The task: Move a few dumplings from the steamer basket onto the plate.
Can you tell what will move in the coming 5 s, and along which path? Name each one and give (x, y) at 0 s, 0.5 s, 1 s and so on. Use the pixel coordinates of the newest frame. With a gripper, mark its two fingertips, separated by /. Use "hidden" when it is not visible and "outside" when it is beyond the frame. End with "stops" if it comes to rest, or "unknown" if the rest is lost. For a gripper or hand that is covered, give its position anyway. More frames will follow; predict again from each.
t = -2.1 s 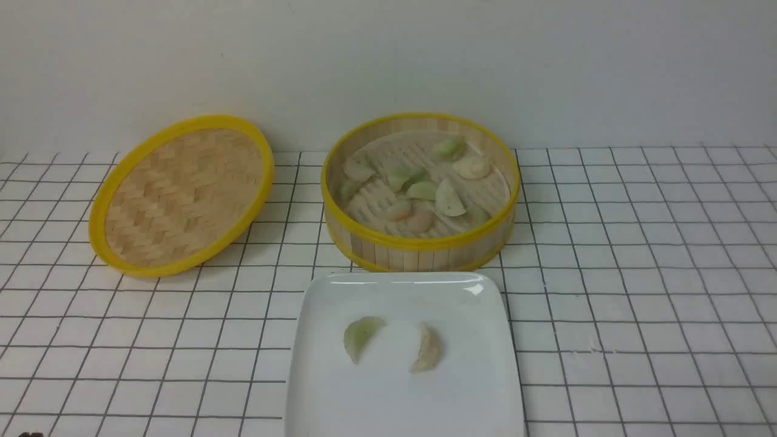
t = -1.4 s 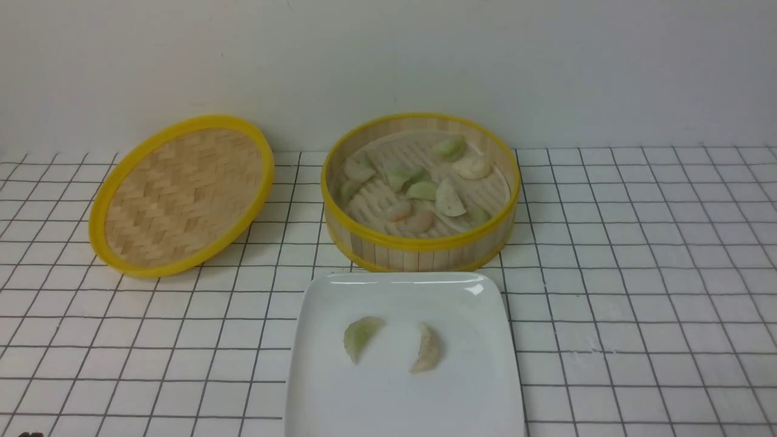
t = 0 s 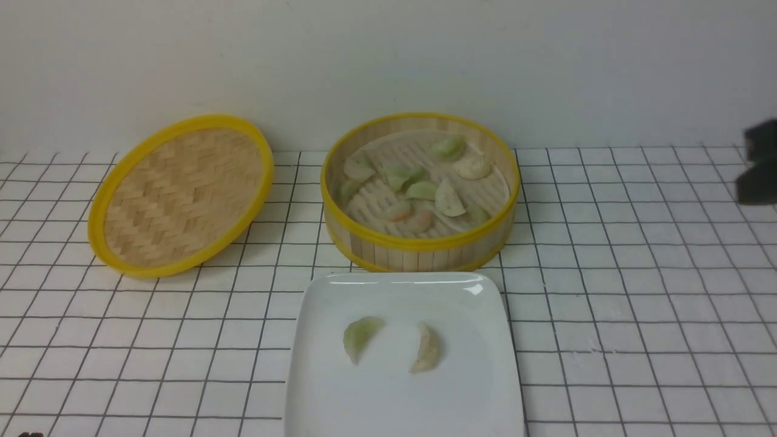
small green dumpling: (476, 217) (476, 217) (476, 217) (476, 217) (465, 172) (431, 301) (396, 357) (386, 378) stops
pale white dumpling: (448, 199) (447, 200) (446, 201) (446, 202) (446, 206) hidden hidden (446, 206) (446, 208) (443, 209) (433, 206)
robot's right gripper: (746, 194)/(746, 194) (503, 163)/(504, 163) (475, 197)/(492, 188) (466, 223)/(491, 209) (456, 169)/(469, 164) (428, 278)/(442, 273) (384, 337)/(411, 322) (419, 171)/(451, 152) (414, 200)/(443, 188) (430, 172)/(440, 167) (433, 113)/(434, 113)

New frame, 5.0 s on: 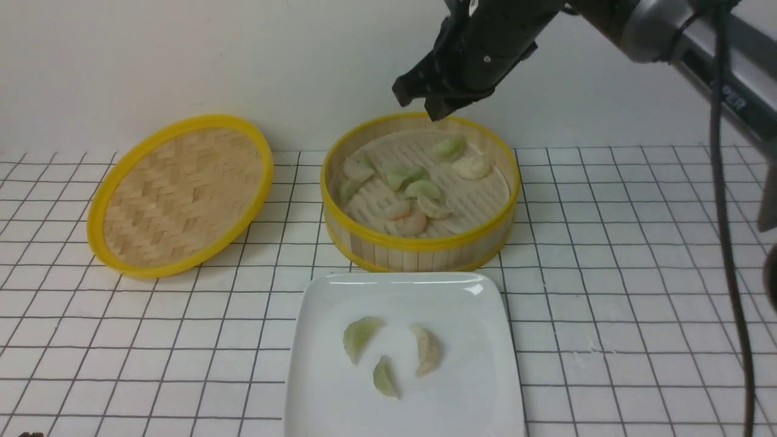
pale white dumpling: (433, 206) (436, 210) (432, 208) (444, 234) (466, 312) (458, 359) stops
robot's right gripper: (433, 113)/(434, 113) (432, 210)/(457, 193) (427, 217)/(446, 204) (427, 172)/(443, 164) (455, 330)/(474, 323) (458, 249)/(481, 243) outside outside outside outside outside

